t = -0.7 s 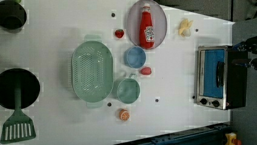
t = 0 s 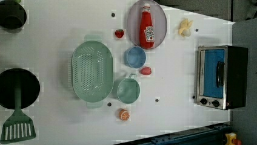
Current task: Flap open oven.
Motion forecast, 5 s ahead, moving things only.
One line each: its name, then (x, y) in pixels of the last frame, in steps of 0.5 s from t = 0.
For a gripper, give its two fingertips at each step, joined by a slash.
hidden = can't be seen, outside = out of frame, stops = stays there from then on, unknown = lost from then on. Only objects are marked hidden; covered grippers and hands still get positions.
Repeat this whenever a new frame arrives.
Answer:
blue oven door with black handle: (214, 74) (214, 74) (214, 74) (214, 74) (214, 74) (214, 74) (214, 74) (213, 74) (210, 74) (203, 73) (192, 73)
black robot gripper: outside outside (239, 82)/(241, 85) (237, 78)/(240, 80) (230, 76)/(234, 77) (222, 76)/(226, 77) (220, 76)/(224, 77) (217, 76)/(220, 76) (209, 74)/(212, 75) (194, 73)/(197, 73) (178, 75)/(180, 76)

